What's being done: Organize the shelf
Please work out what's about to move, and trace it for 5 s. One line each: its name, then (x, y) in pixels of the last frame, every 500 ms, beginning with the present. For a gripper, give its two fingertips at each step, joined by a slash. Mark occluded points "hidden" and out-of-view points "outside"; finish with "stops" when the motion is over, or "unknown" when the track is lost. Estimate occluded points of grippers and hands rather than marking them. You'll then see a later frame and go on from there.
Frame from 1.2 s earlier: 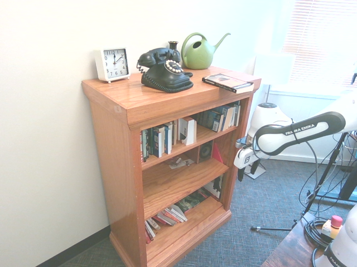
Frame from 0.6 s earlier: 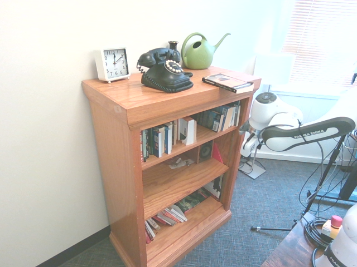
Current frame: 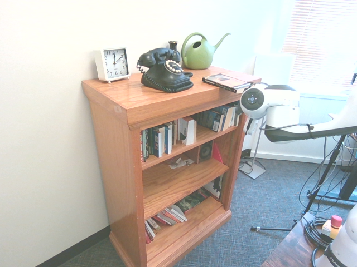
dark paperback book: (228, 83) (228, 83) (228, 83) (228, 83) (228, 83) (227, 83) (228, 81) (242, 80) (257, 90) (258, 110) (242, 127)
white robot gripper: (245, 127)/(251, 111) (243, 115)/(248, 99) (241, 103)/(245, 88) (239, 97)/(243, 81) (238, 94)/(241, 80) (238, 91)/(240, 83) (240, 87)/(241, 82) (251, 85)/(253, 80) (262, 94)/(266, 90) (263, 114)/(267, 111) (248, 131)/(252, 128)

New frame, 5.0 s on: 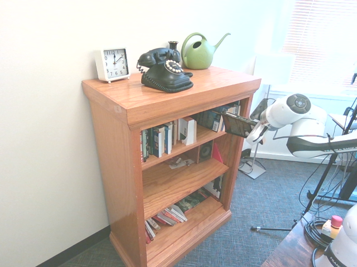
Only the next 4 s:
dark paperback book: (242, 127) (230, 134) (215, 134) (208, 131) (204, 129) (201, 129) stops
white robot gripper: (248, 131)/(252, 128) (236, 137)/(239, 134) (220, 137)/(224, 134) (211, 135)/(215, 131) (207, 133)/(211, 129) (202, 133)/(210, 127) (198, 134)/(211, 125) (197, 135)/(212, 125) (198, 137)/(213, 127)

